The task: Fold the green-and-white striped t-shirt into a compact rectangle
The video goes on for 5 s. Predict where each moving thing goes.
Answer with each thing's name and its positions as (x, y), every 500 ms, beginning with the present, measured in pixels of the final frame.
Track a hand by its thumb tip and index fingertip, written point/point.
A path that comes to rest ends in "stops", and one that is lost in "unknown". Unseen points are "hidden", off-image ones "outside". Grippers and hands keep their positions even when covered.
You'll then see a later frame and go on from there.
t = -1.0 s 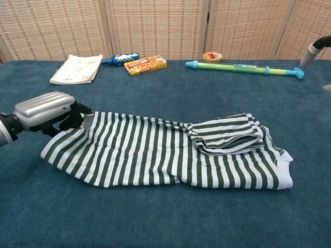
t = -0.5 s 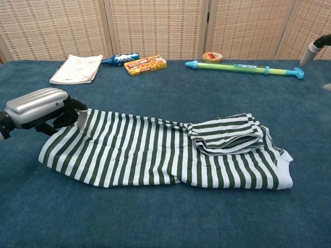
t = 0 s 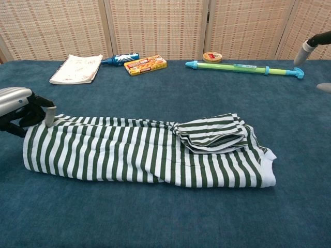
green-and-white striped t-shirt: (150, 151) (103, 150) (85, 149) (99, 147) (119, 147) (128, 149) (131, 149) stops
left robot hand: (37, 137)/(49, 127) (0, 131)/(8, 121) (0, 127)/(0, 118) (52, 126)/(65, 116) (102, 125)/(115, 114) (137, 132)/(148, 122) (157, 138)/(167, 130) (167, 141)/(180, 128) (171, 138)/(203, 85) (150, 134)/(182, 79) (146, 154)/(181, 100)
right robot hand: (317, 86)/(296, 65) (314, 84)/(293, 63) (319, 83)/(297, 62) (330, 79)/(316, 55) (330, 75)/(328, 52) outside outside outside outside outside outside

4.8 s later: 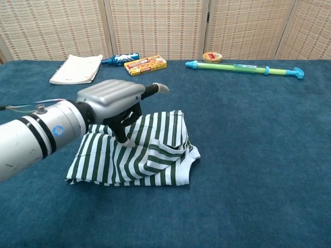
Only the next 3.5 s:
left robot hand: (135, 146)/(169, 92) (162, 167)/(199, 111) (159, 159)/(193, 100) (125, 135)/(153, 75) (52, 123)/(72, 74) outside outside outside

